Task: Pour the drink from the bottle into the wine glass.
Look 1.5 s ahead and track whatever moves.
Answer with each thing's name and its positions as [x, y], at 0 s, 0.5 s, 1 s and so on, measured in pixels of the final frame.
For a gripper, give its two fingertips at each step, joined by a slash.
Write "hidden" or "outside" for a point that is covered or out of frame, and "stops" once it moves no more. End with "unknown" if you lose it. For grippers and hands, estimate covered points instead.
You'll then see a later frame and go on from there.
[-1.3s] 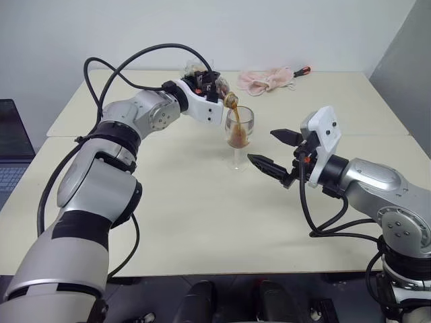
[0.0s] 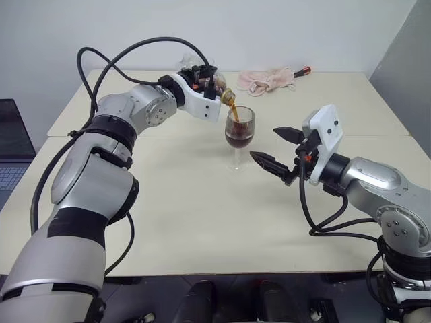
clear plastic drink bottle: [203, 77] [187, 94] [161, 124] [150, 138]
left gripper: [207, 65]/[201, 86] [178, 86]/[195, 95] [147, 118]/[176, 119] [135, 135]/[165, 135]
right gripper: [250, 152]/[273, 129] [242, 144]/[265, 117] [220, 151]/[240, 122] [207, 159]/[226, 131]

